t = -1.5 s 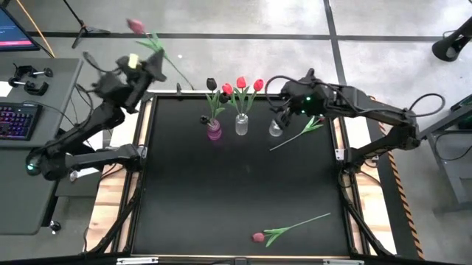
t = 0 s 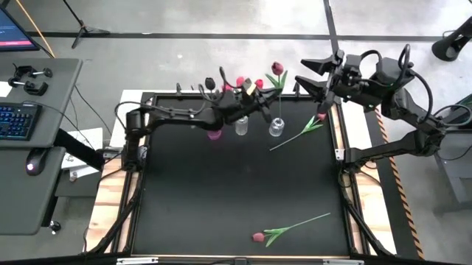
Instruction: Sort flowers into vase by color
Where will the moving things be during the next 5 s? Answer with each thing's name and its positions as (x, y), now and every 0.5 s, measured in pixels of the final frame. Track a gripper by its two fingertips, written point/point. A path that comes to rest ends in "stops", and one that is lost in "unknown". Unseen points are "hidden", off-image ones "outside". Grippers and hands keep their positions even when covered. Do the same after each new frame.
dark pink tulip: (278, 84) (279, 86) (279, 88) (280, 90) (282, 93) (273, 105) (268, 113) stops
red tulip: (252, 98) (253, 98) (254, 98) (256, 98) (257, 99) (253, 94) (249, 88) (245, 84) (245, 86) (246, 90) (246, 92)
robot's left gripper: (280, 88)/(280, 88) (281, 90)/(281, 90) (281, 91)/(281, 91) (282, 92)/(282, 92) (283, 94)/(284, 96) (282, 92)/(286, 99) (276, 76)/(281, 85) (272, 72)/(277, 81) (274, 77)/(280, 88) (279, 88)/(283, 100) (280, 89)/(283, 102)
robot's right gripper: (296, 77)/(301, 62) (296, 77)/(301, 63) (296, 77)/(301, 63) (288, 80)/(293, 65) (288, 80)/(293, 65) (288, 79)/(293, 65) (289, 77)/(295, 63) (289, 77)/(295, 62) (289, 77)/(295, 62) (277, 73)/(286, 63) (258, 82)/(263, 72)

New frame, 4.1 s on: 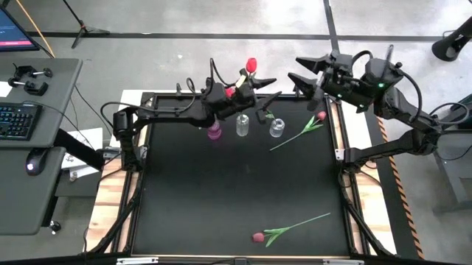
red tulip: (246, 88) (246, 91) (246, 92) (247, 93) (248, 93) (249, 94) (243, 96) (233, 95) (209, 101) (201, 95) (198, 85)
robot's left gripper: (276, 80)/(281, 91) (279, 88)/(283, 100) (280, 89)/(283, 102) (281, 92)/(284, 105) (281, 93)/(284, 105) (282, 101)/(285, 114) (273, 113)/(274, 126) (260, 114)/(258, 125) (230, 115)/(223, 119) (212, 81)/(198, 83) (204, 73)/(189, 75)
robot's right gripper: (289, 74)/(296, 60) (272, 75)/(279, 66) (256, 81)/(261, 71) (251, 78)/(257, 68) (253, 74)/(255, 71) (257, 68)/(257, 68) (265, 60)/(265, 60) (267, 53)/(267, 53) (296, 29)/(296, 29) (273, 59)/(273, 58) (231, 101)/(228, 84)

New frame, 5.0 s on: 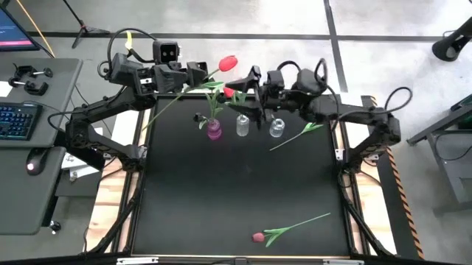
red tulip: (198, 85) (203, 89) (211, 94) (210, 92) (209, 92) (211, 95) (215, 100) (225, 104) (240, 105) stops
robot's left gripper: (204, 73)/(189, 75) (214, 83)/(201, 85) (227, 88)/(215, 91) (221, 84)/(208, 88) (222, 84)/(209, 88) (223, 85)/(211, 90) (223, 72)/(211, 77) (178, 82)/(163, 90) (180, 84)/(169, 93) stops
robot's right gripper: (231, 101)/(228, 84) (225, 91)/(222, 76) (224, 87)/(222, 74) (225, 77)/(225, 76) (225, 79)/(224, 74) (225, 76)/(225, 75) (220, 93)/(220, 93) (236, 88)/(236, 88) (240, 95)/(240, 95) (238, 91)/(238, 91) (242, 91)/(242, 91)

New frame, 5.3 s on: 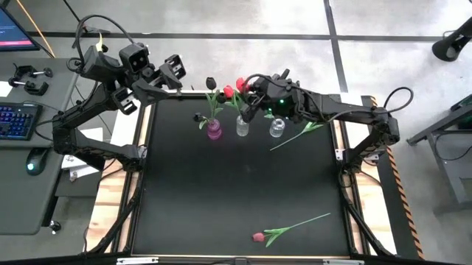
dark pink tulip: (305, 130) (305, 130) (305, 130) (305, 130) (305, 130) (310, 134) (303, 118) (292, 96) (283, 86) (278, 91) (273, 95)
robot's left gripper: (181, 85)/(170, 93) (181, 85)/(170, 93) (183, 88)/(172, 96) (183, 88)/(172, 96) (186, 90)/(175, 97) (185, 93)/(174, 100) (186, 88)/(176, 96) (188, 81)/(179, 90) (189, 79)/(179, 87) stops
robot's right gripper: (239, 94)/(245, 88) (249, 95)/(262, 80) (307, 91)/(323, 84) (308, 114)/(321, 120) (307, 123)/(318, 131) (313, 129)/(316, 131) (300, 89)/(300, 89) (289, 92)/(289, 92) (280, 82)/(280, 81) (277, 86)/(277, 86) (274, 89)/(274, 89)

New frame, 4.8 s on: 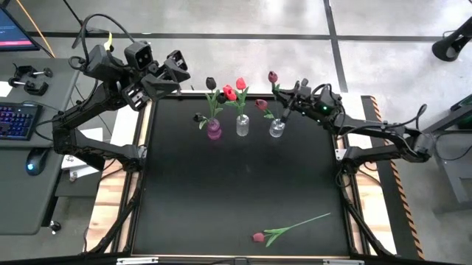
dark pink tulip: (283, 230) (283, 230) (283, 230) (283, 230) (283, 230) (283, 230) (283, 230) (284, 227) (267, 166) (289, 105) (289, 90)
robot's right gripper: (273, 90)/(273, 90) (277, 92)/(278, 90) (280, 103)/(286, 94) (287, 150)/(286, 145) (296, 229)/(291, 220) (290, 235)/(286, 225) (287, 231)/(285, 221) (286, 222)/(286, 221) (269, 172)/(269, 172) (283, 107)/(283, 107) (286, 92)/(286, 92)

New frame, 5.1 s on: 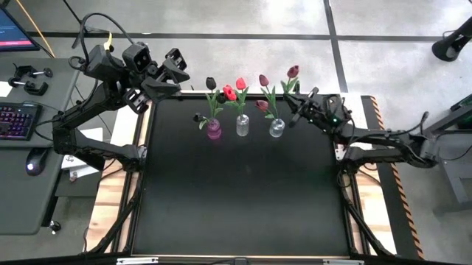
dark pink tulip: (288, 89) (282, 92) (276, 97) stops
robot's left gripper: (188, 77)/(180, 86) (188, 77)/(180, 86) (188, 77)/(180, 86) (205, 85)/(201, 93) (186, 103)/(186, 103) (176, 119)/(176, 119) (193, 138)/(193, 138) (192, 137)/(192, 137) (192, 137)/(192, 137) (193, 137)/(193, 137) (182, 138)/(182, 138)
robot's right gripper: (284, 93)/(284, 93) (279, 99)/(279, 99) (278, 103)/(282, 99) (293, 101)/(299, 93) (305, 97)/(305, 96) (301, 96)/(301, 96) (297, 118)/(297, 118) (297, 143)/(297, 143) (291, 152)/(291, 152) (291, 157)/(291, 157) (296, 152)/(296, 152)

